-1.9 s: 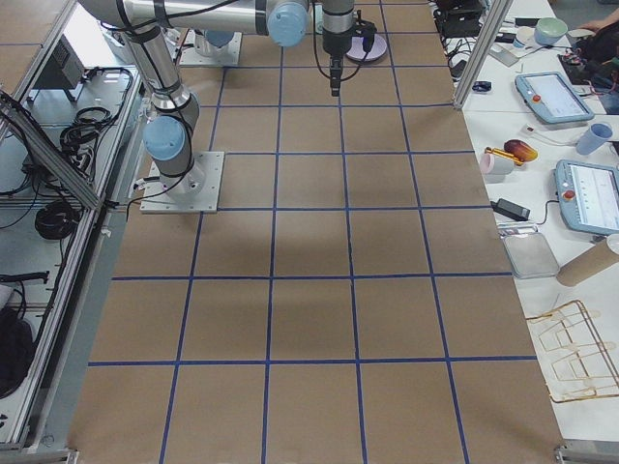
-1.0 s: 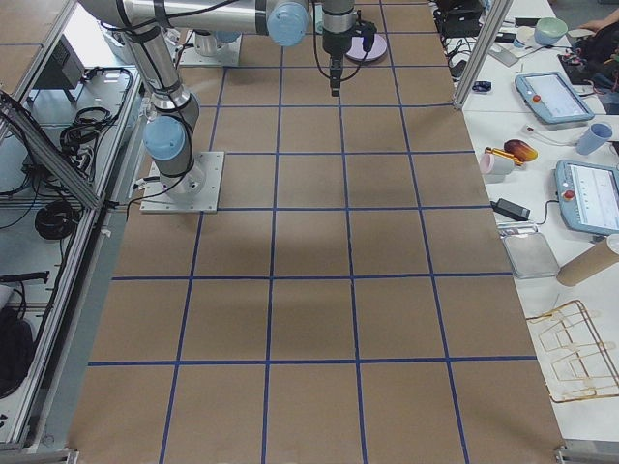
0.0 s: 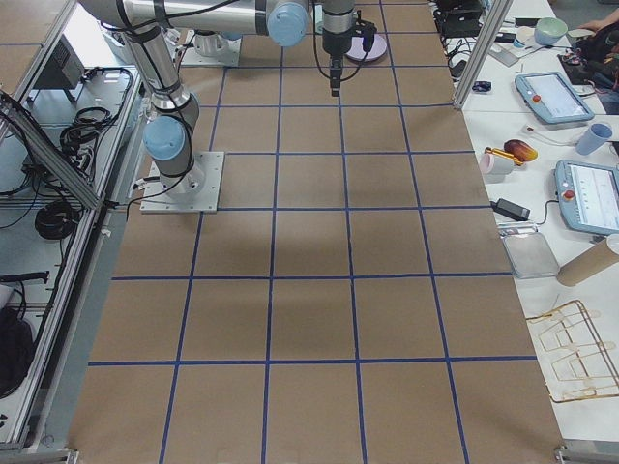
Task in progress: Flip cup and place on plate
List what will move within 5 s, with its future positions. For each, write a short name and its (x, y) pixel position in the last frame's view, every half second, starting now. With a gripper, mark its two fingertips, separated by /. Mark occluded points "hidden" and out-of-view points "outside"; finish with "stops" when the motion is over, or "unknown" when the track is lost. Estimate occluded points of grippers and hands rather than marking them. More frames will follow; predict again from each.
robot's left gripper: outside (316, 1)/outside (315, 5)/outside (313, 9)/outside (313, 14)/(314, 3) (312, 17)/(314, 5) (312, 19)/(314, 7) (312, 21)/(315, 8) stops

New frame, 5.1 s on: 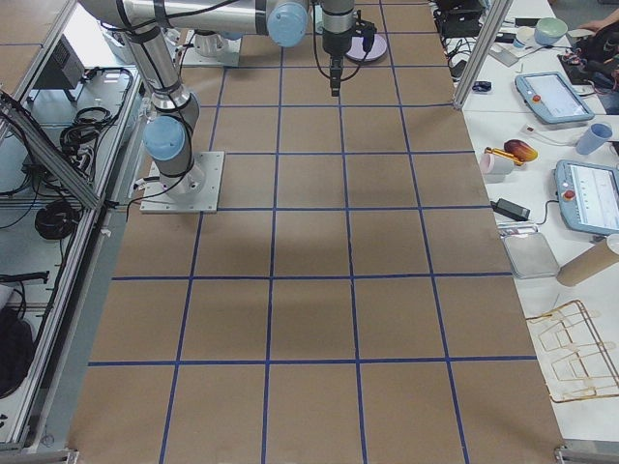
light blue cup: (317, 19) (317, 19) (317, 19) (317, 18) (317, 13) (318, 4) hidden hidden hidden (360, 3) (360, 9)
robot's left gripper: (314, 25)/(316, 12) (314, 25)/(316, 13) (315, 23)/(316, 19) (316, 22)/(316, 19) (318, 17)/(318, 16) (321, 10)/(321, 9) (324, 3)/(324, 2) (325, 2)/(325, 1) (331, 6)/(331, 6) (344, 16)/(343, 17) (352, 26)/(351, 26)

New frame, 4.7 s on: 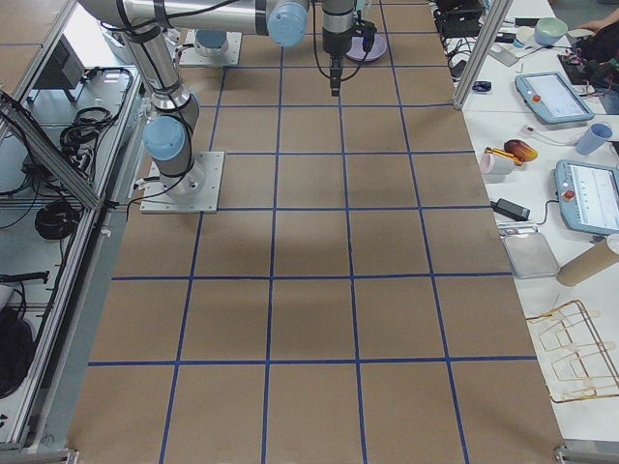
light blue cup: (360, 3) (359, 13) (359, 23) (359, 31) (358, 35) (358, 40) stops
robot's left gripper: (347, 20)/(347, 20) (353, 30)/(353, 30) (355, 38)/(355, 39) (355, 43)/(355, 44) (354, 44)/(354, 45) (354, 46)/(353, 47) (352, 47)/(352, 48) (353, 46)/(350, 51) (355, 38)/(349, 50) (354, 32)/(348, 44) (349, 18)/(344, 29)

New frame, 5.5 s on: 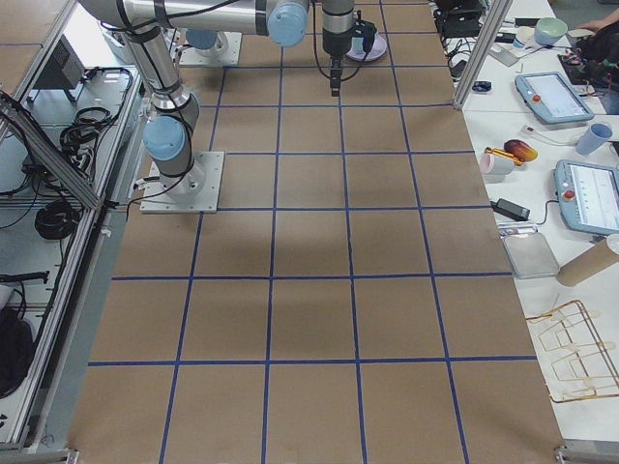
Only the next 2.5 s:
robot's left gripper: outside/(334, 8) outside outside outside stops

